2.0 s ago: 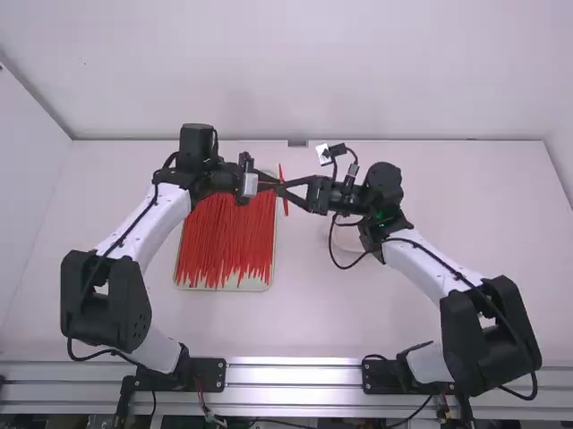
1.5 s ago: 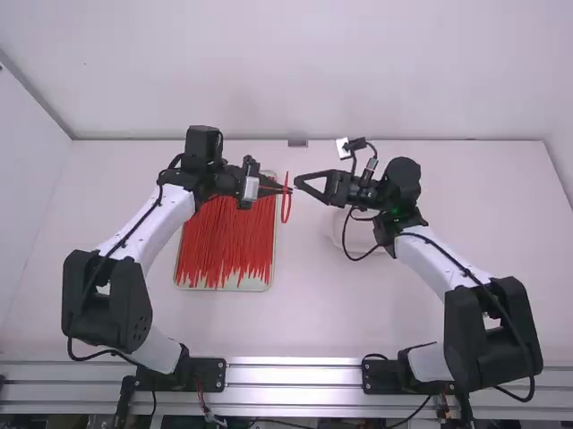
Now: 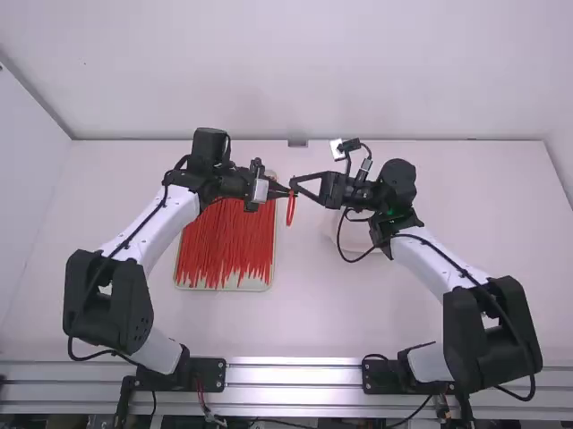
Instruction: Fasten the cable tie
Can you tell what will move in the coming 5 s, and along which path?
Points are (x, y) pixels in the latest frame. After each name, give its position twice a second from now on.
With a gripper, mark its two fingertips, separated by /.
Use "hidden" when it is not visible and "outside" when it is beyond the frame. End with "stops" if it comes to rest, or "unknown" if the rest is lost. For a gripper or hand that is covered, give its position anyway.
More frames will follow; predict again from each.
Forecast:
robot's left gripper: (297, 194)/(297, 194) (297, 196)/(297, 196) (296, 204)/(296, 204) (296, 205)/(296, 205) (295, 207)/(295, 207) (295, 209)/(295, 209) (295, 210)/(295, 210) (295, 216)/(295, 216) (295, 221)/(295, 222) (294, 225)/(294, 225) (296, 215)/(296, 215)

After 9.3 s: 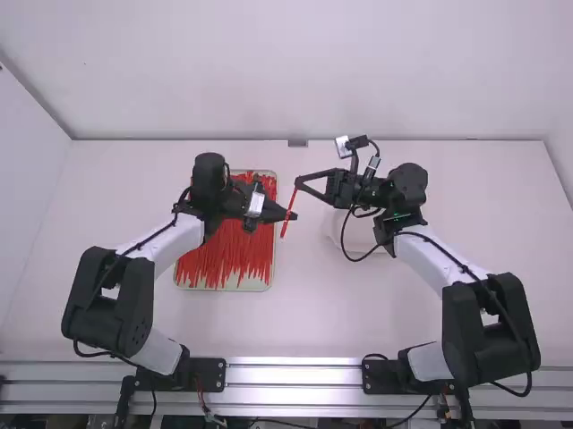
red cable tie: (289, 211) (289, 217) (289, 222) (285, 218) (282, 196) (287, 179) (292, 179) (292, 182) (306, 171) (336, 157) (357, 172)
robot's left gripper: (296, 217)/(296, 217) (292, 231)/(292, 231) (288, 248)/(288, 248) (287, 250)/(287, 250) (289, 229)/(289, 229) (293, 212)/(293, 212) (296, 214)/(296, 214) (296, 214)/(296, 214) (296, 184)/(295, 226) (301, 173)/(298, 210) (291, 184)/(299, 212)
robot's right gripper: (297, 180)/(297, 180) (297, 184)/(297, 184) (301, 182)/(301, 182) (317, 163)/(320, 152) (311, 197)/(310, 173) (298, 207)/(299, 189) (288, 201)/(290, 187) (281, 197)/(281, 197) (292, 198)/(292, 198) (321, 169)/(321, 169) (348, 186)/(348, 186)

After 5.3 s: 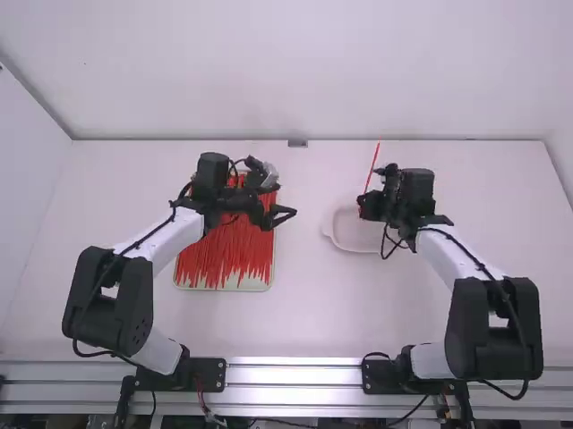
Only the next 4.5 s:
red cable tie: (368, 184) (372, 193) (363, 218) (361, 224) stops
robot's left gripper: (280, 187)/(295, 212) (275, 190)/(292, 214) (264, 189)/(283, 210) (259, 194)/(280, 211) (251, 195)/(274, 213) (233, 195)/(257, 208) (211, 203)/(232, 210) (193, 240)/(203, 242) (194, 259)/(194, 259) (189, 249)/(189, 249)
robot's right gripper: (357, 198)/(357, 198) (367, 202)/(367, 202) (356, 209)/(369, 211) (347, 212)/(378, 217) (351, 214)/(385, 216) (367, 212)/(400, 213) (395, 219)/(419, 219) (398, 256)/(407, 256) (405, 254)/(405, 254) (410, 246)/(410, 246)

